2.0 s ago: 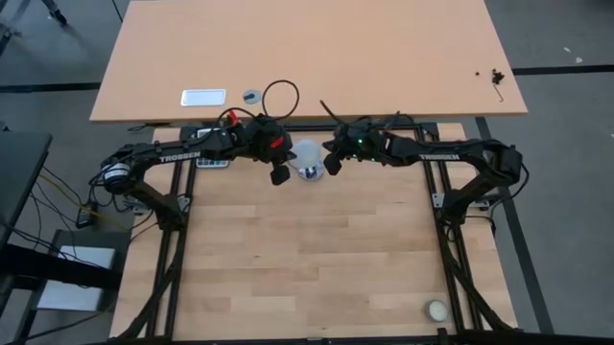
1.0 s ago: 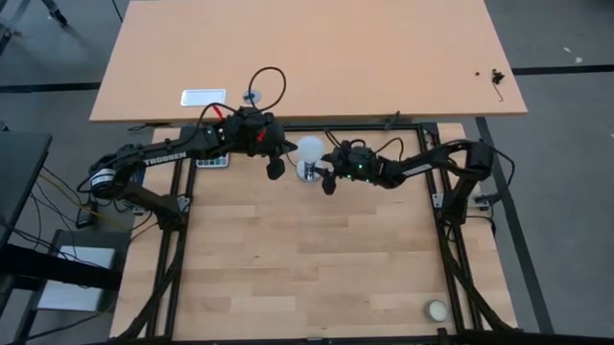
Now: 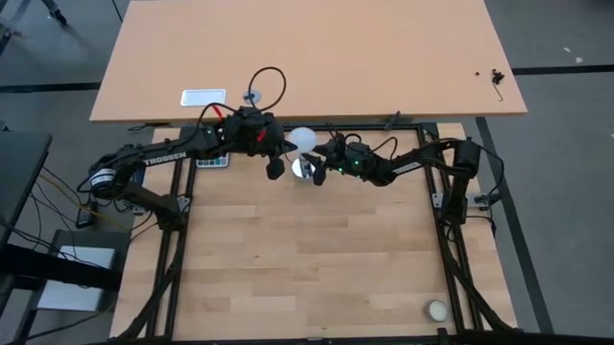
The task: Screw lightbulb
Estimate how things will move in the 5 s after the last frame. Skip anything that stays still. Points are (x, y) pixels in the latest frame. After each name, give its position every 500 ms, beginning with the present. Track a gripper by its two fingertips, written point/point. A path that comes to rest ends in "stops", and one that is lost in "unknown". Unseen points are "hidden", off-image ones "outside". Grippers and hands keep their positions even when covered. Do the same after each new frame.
white light bulb: (302, 142) (300, 151) hidden hidden hidden (261, 130) hidden hidden (268, 148) (272, 150) hidden
robot's left gripper: (296, 146)/(296, 146) (297, 148)/(297, 148) (297, 148)/(297, 148) (294, 152)/(294, 152) (291, 155)/(291, 155) (266, 129)/(266, 129) (268, 134)/(268, 134) (277, 159)/(277, 159) (264, 141)/(264, 141) (273, 159)/(273, 159) (291, 163)/(291, 163)
robot's right gripper: (303, 154)/(307, 147) (302, 162)/(307, 155) (303, 168)/(307, 160) (304, 170)/(309, 161) (312, 169)/(312, 168) (308, 179)/(308, 178) (308, 178)/(308, 177) (311, 179)/(311, 178) (313, 177)/(313, 176) (314, 178)/(315, 178) (315, 189)/(315, 189)

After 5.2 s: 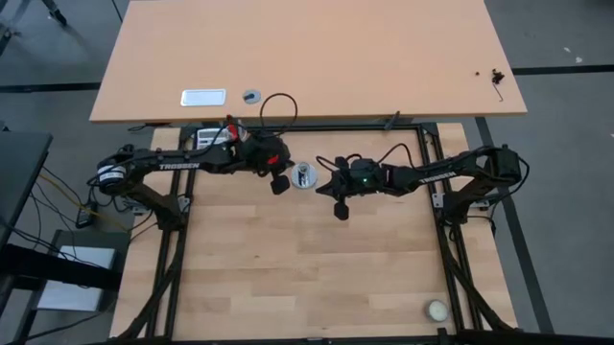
robot's left gripper: (294, 163)/(294, 163) (296, 162)/(296, 162) (298, 159)/(298, 159) (298, 159)/(298, 159) (300, 158)/(300, 158) (298, 155)/(298, 155) (284, 159)/(284, 159) (262, 167)/(262, 167) (253, 181)/(253, 181) (247, 185)/(247, 185) (241, 180)/(241, 180)
robot's right gripper: (316, 191)/(316, 191) (336, 190)/(336, 190) (363, 189)/(363, 189) (375, 190)/(375, 190) (383, 193)/(383, 193) (382, 191)/(382, 191) (382, 191)/(382, 190) (382, 188)/(382, 188) (382, 185)/(382, 185) (382, 183)/(382, 182) (382, 180)/(382, 179)

